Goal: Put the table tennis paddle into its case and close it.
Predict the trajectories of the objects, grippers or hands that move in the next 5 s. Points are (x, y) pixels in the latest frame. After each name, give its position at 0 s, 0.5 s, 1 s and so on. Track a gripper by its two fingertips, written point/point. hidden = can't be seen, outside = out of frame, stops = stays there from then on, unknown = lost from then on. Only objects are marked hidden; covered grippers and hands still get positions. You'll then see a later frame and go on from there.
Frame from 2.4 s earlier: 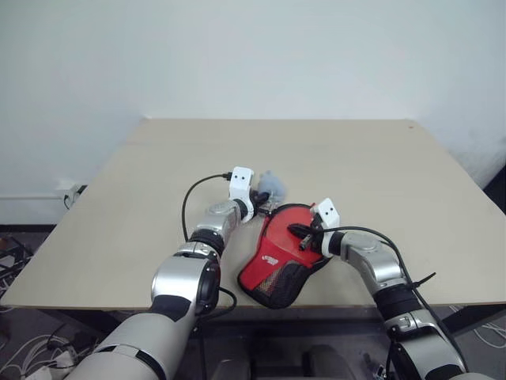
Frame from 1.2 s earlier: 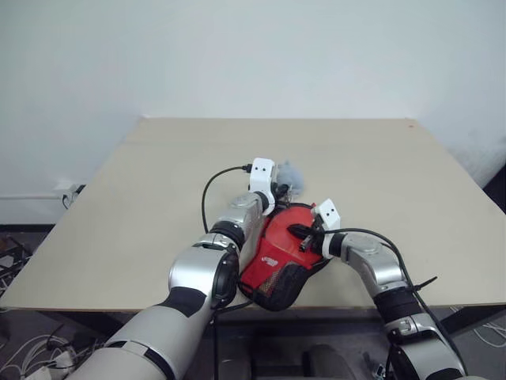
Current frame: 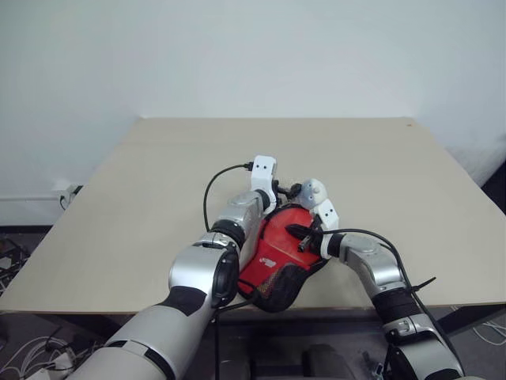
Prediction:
blue and white plush keychain: (312, 194) (297, 189) (288, 183) (288, 181) (288, 181) (288, 181) (288, 181) (286, 182) (284, 182) stops
left gripper: (301, 185)/(278, 181) (295, 172)/(272, 168) (310, 199)/(294, 184) (323, 233)/(311, 211) (319, 236)/(310, 219) (313, 232)/(311, 227) (310, 228)/(310, 226) (309, 228)/(308, 226) (307, 228)/(307, 226) stops
right gripper: (285, 229)/(287, 226) (288, 228)/(290, 225) (308, 221)/(310, 219) (333, 209)/(336, 207) (338, 200)/(340, 199) (337, 198)/(339, 196) (321, 189)/(323, 187) (297, 189)/(311, 184) (287, 189)/(306, 184) (280, 187)/(301, 184) (277, 187)/(299, 184)

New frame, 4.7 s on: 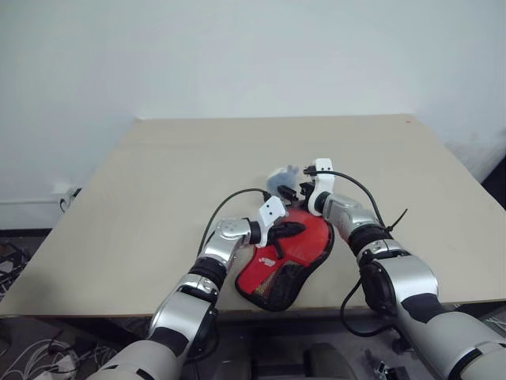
left gripper: (306, 228)/(305, 226) (303, 228)/(302, 226) (303, 229)/(302, 227) (299, 220)/(293, 211) (286, 212)/(274, 205) (267, 230)/(266, 224) (247, 253)/(252, 241) (236, 265)/(242, 251) (240, 270)/(244, 258) (245, 273)/(247, 265) (250, 275)/(250, 272)
right gripper: (277, 187)/(300, 184) (277, 186)/(299, 184) (289, 182)/(312, 180) (304, 190)/(327, 185) (302, 195)/(327, 187) (303, 197)/(327, 188) (301, 200)/(325, 191) (298, 204)/(322, 193) stops

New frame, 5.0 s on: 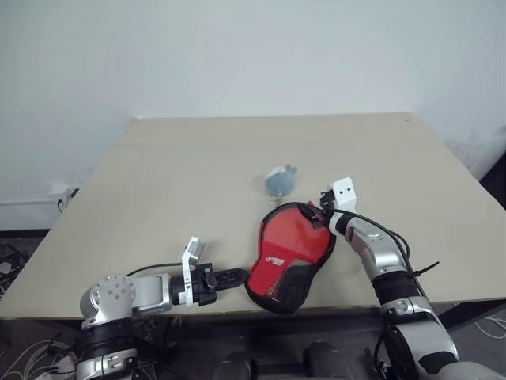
red and black paddle case: (290, 256) (290, 255) (289, 256) (287, 265) (284, 281) (284, 281) (285, 275) (281, 279) stops
blue and white plush keychain: (280, 182) (280, 182) (278, 182) (271, 188) (269, 199) stops
left gripper: (250, 275)/(250, 272) (250, 274)/(250, 271) (248, 275)/(248, 272) (246, 289)/(246, 286) (244, 312)/(244, 309) (243, 310)/(243, 307) (244, 302)/(244, 298) (244, 299)/(244, 296) (245, 233)/(245, 230) (273, 226)/(265, 220) (304, 237)/(295, 219)
right gripper: (297, 203)/(321, 193) (297, 203)/(320, 193) (296, 204)/(320, 194) (299, 201)/(323, 192) (302, 197)/(325, 189) (301, 196)/(325, 188) (300, 196)/(325, 188) (300, 197)/(325, 188) (299, 196)/(323, 188) (300, 196)/(324, 188) (304, 193)/(328, 186)

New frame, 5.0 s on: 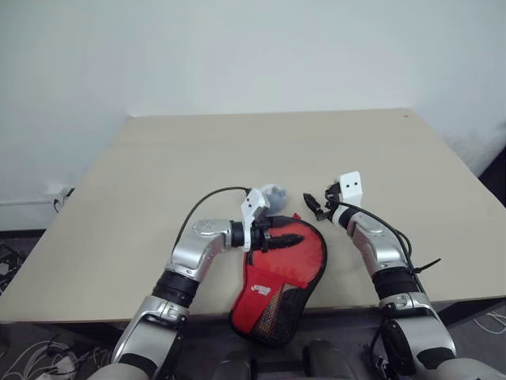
left gripper: (304, 237)/(295, 219) (307, 254)/(299, 237) (304, 250)/(302, 244) (306, 242)/(305, 239) (304, 242)/(303, 240) (304, 237)/(303, 234) (304, 234)/(303, 232) (302, 238)/(302, 236) (300, 242)/(299, 240) stops
right gripper: (304, 193)/(328, 186) (304, 192)/(329, 185) (304, 192)/(329, 185) (304, 192)/(329, 185) (303, 193)/(328, 185) (302, 194)/(327, 186) (302, 194)/(326, 186) (300, 193)/(324, 184) (297, 192)/(320, 182) (289, 192)/(311, 183) (279, 190)/(300, 181)

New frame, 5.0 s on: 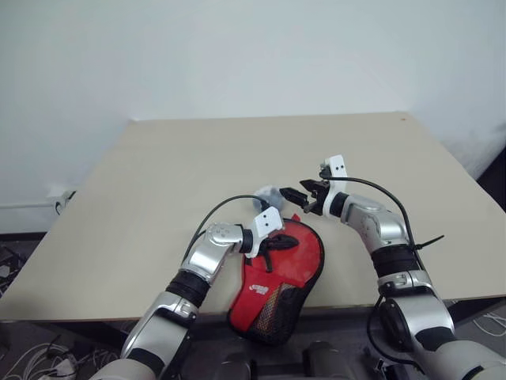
red and black paddle case: (277, 279) (277, 279) (277, 279) (277, 279) (278, 279) (279, 278) (281, 278) (284, 277) (286, 278) (287, 279) (289, 280)
blue and white plush keychain: (269, 200) (269, 200) (269, 200) (273, 200) (289, 195) (308, 193) (328, 199) (343, 213) (351, 232) (355, 254) (352, 277)
left gripper: (299, 242)/(298, 240) (299, 242)/(298, 240) (299, 242)/(298, 240) (299, 242)/(298, 240) (300, 242)/(299, 240) (301, 242)/(300, 240) (303, 242)/(303, 240) (306, 243)/(305, 241) (307, 244)/(306, 241) stops
right gripper: (279, 190)/(300, 181) (266, 201)/(285, 192) (263, 203)/(282, 196) (272, 199)/(279, 196) (288, 194)/(293, 192) (307, 192)/(310, 190) (328, 199)/(331, 197) (344, 214)/(347, 212) (353, 235)/(357, 232) (357, 260)/(360, 256) (355, 288)/(358, 283)

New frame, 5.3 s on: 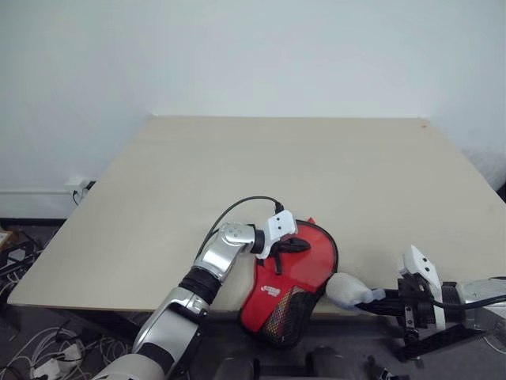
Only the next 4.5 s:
red and black paddle case: (289, 281) (289, 283) (289, 286) (288, 286) (287, 285) (286, 284) (284, 285) (285, 281) (294, 261) (304, 243)
blue and white plush keychain: (349, 291) (346, 300) (344, 306) (347, 320) (344, 341) (330, 336) (322, 335) (324, 335) (334, 310) (344, 280)
left gripper: (311, 247)/(310, 245) (310, 247)/(309, 245) (309, 248)/(308, 245) (308, 247)/(307, 245) (306, 243)/(305, 241) (303, 239)/(302, 236) (302, 235)/(301, 233) (301, 231)/(301, 228) stops
right gripper: (353, 305)/(357, 298) (350, 313)/(353, 306) (348, 317)/(351, 310) (348, 314)/(353, 297) (345, 288)/(355, 269) (335, 250)/(346, 245) (325, 260)/(329, 258) (327, 254)/(330, 252) (336, 234)/(338, 231) (344, 221)/(347, 218)

